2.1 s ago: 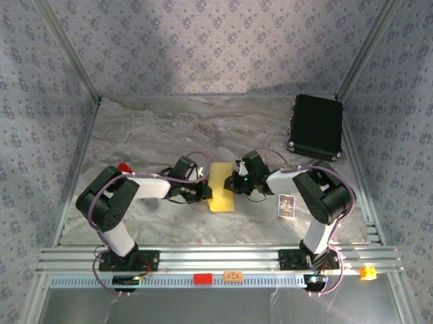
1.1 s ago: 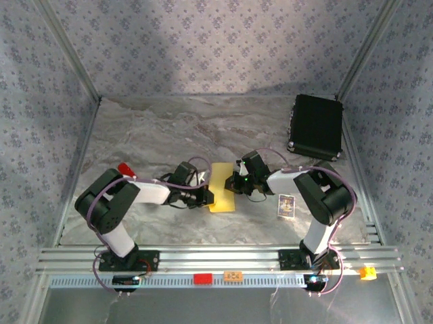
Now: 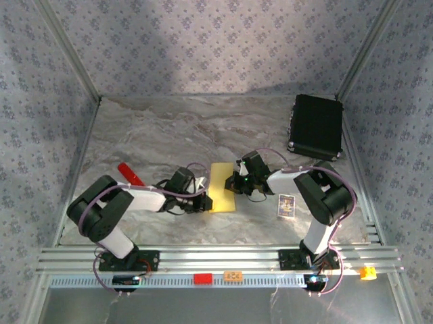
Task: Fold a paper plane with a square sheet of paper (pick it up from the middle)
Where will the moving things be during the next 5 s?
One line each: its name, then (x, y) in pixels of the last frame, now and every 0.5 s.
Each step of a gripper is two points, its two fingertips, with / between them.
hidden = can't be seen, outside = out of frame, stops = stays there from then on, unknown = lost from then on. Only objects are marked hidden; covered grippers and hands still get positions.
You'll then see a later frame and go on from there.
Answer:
robot's left gripper: (213, 208)/(214, 208) (209, 213)/(210, 213) (214, 184)/(215, 184) (212, 188)/(213, 188) (215, 178)/(216, 178) (212, 181)/(213, 180) (215, 174)/(216, 174) (212, 173)/(213, 172) (210, 168)/(211, 167) (208, 163)/(209, 162) (208, 163)/(210, 162)
robot's right gripper: (225, 187)/(226, 187) (225, 187)/(226, 187) (225, 187)/(226, 187) (225, 187)/(226, 187) (226, 187)/(226, 187) (226, 187)/(226, 187) (226, 187)/(226, 187) (226, 187)/(226, 187) (226, 187)/(226, 188) (226, 187)/(226, 187) (228, 172)/(231, 173)

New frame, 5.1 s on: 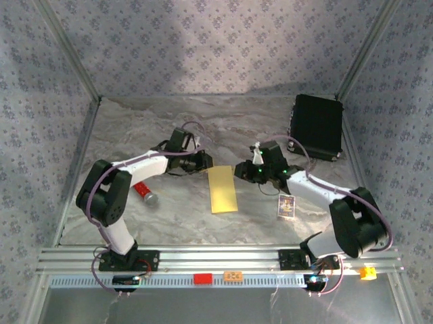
robot's left gripper: (211, 166)/(213, 165) (216, 173)/(218, 172) (215, 174)/(216, 173) (215, 174)/(216, 173) (215, 174)/(216, 173) (215, 174)/(217, 173) (216, 174)/(217, 174) (216, 174)/(217, 174) (217, 175)/(219, 174) (215, 165)/(223, 162) (214, 175)/(222, 174)
robot's right gripper: (234, 172)/(236, 173) (234, 193)/(237, 194) (233, 198)/(239, 202) (229, 196)/(234, 200) (226, 192)/(231, 196) (227, 193)/(233, 198) (227, 193)/(231, 196) (227, 192)/(231, 195) (229, 194)/(230, 195) (234, 193)/(234, 194) (231, 187)/(234, 189)

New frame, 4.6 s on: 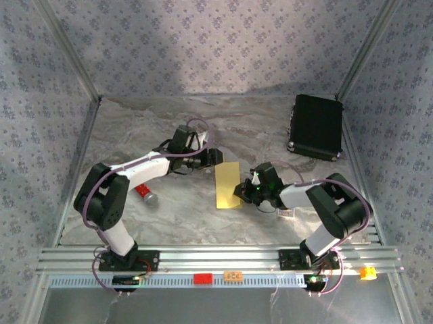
robot's left gripper: (215, 163)/(223, 160) (217, 177)/(225, 177) (224, 194)/(234, 202) (229, 197)/(239, 211) (229, 195)/(236, 205) (232, 199)/(234, 201) (231, 196)/(231, 196) (228, 195)/(228, 195) (228, 194)/(231, 196) (227, 191)/(230, 193) (229, 191)/(229, 191)
robot's right gripper: (233, 193)/(234, 194) (231, 185)/(234, 187) (232, 184)/(234, 186) (231, 184)/(234, 186) (231, 183)/(233, 185) (232, 183)/(234, 185) (243, 180)/(245, 183) (238, 189)/(239, 190) (233, 190)/(234, 191) stops

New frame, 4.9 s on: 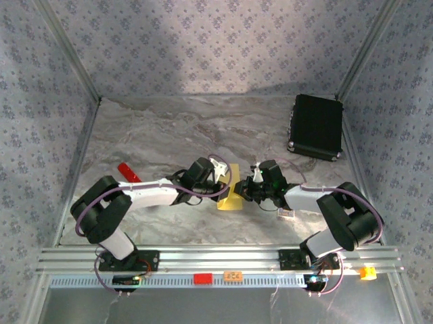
robot's right gripper: (232, 190)/(233, 191) (234, 197)/(235, 197) (238, 199)/(239, 199) (235, 194)/(237, 195) (236, 197)/(238, 198) (237, 197)/(238, 197) (237, 196)/(238, 197) (236, 195)/(238, 197) (236, 199)/(237, 200) stops

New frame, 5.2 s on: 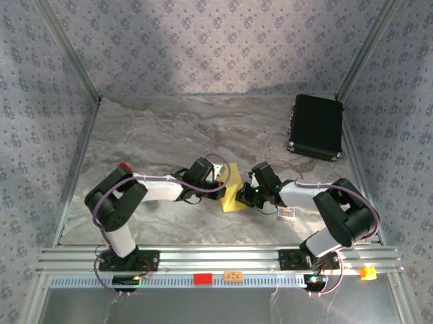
robot's right gripper: (236, 200)/(237, 200) (236, 200)/(237, 200) (236, 200)/(237, 200) (236, 199)/(237, 200) (235, 194)/(236, 195) (230, 191)/(230, 191) (230, 194)/(230, 194) (232, 195)/(233, 195) (234, 190)/(235, 191) (235, 183)/(236, 183) (239, 185)/(240, 185)

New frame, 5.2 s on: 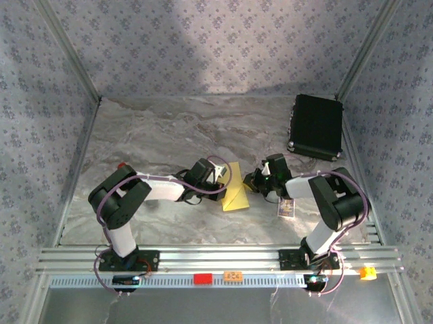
robot's left gripper: (225, 193)/(225, 193) (225, 193)/(225, 193) (224, 193)/(225, 193) (220, 184)/(223, 185) (236, 194)/(237, 194) (234, 194)/(234, 194) (233, 197)/(233, 197) (231, 201)/(231, 201) (229, 204)/(229, 204) (227, 207)/(227, 207) (224, 210)/(224, 210)
robot's right gripper: (243, 182)/(244, 183) (234, 184)/(235, 185) (233, 192)/(233, 192) stops

